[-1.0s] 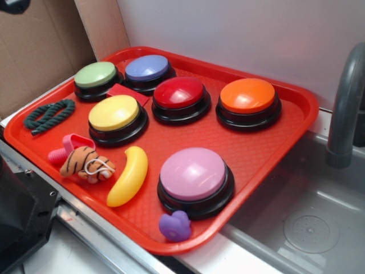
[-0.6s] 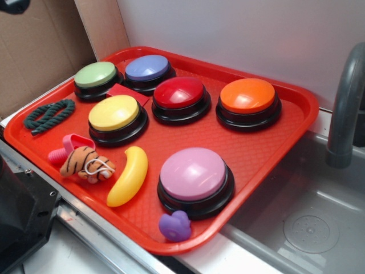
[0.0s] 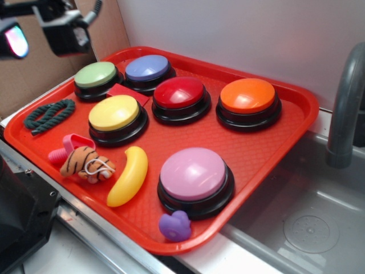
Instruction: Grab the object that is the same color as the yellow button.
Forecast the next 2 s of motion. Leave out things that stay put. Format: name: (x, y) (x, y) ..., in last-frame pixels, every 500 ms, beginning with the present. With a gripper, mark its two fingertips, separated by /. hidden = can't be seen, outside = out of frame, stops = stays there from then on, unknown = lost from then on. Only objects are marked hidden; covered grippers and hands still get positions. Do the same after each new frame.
yellow toy banana: (131, 178) (131, 178) (131, 178) (130, 178) (122, 171)
striped plush tiger: (87, 164) (87, 164) (87, 164) (88, 161) (88, 156)
robot's right gripper: (27, 62)/(76, 58) (77, 118)/(127, 107) (105, 162)/(153, 151) (113, 181)/(160, 168) (117, 175)/(151, 165)

